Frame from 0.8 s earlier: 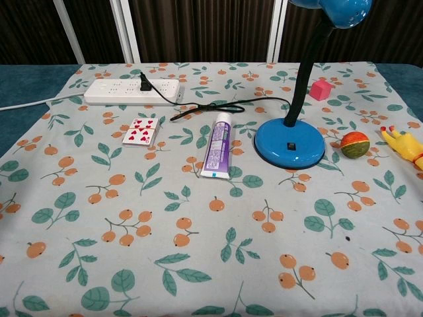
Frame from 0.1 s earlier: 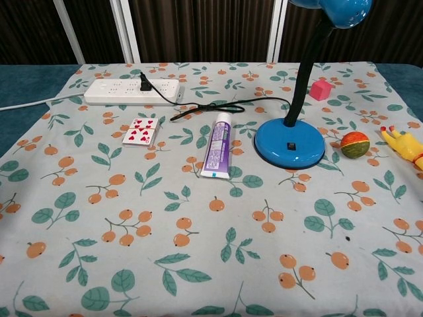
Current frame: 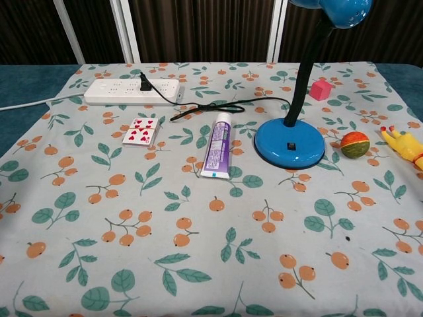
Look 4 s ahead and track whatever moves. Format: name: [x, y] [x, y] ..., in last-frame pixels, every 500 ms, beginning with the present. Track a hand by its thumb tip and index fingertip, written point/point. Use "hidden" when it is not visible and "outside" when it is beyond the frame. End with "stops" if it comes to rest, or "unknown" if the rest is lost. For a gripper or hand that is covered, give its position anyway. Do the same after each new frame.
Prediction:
five-fingered robot hand: outside outside outside [353, 172]/[317, 130] [325, 178]/[294, 142] [322, 178]/[291, 146] [323, 181]/[290, 146] [328, 169]/[298, 134] [404, 146]/[366, 108]

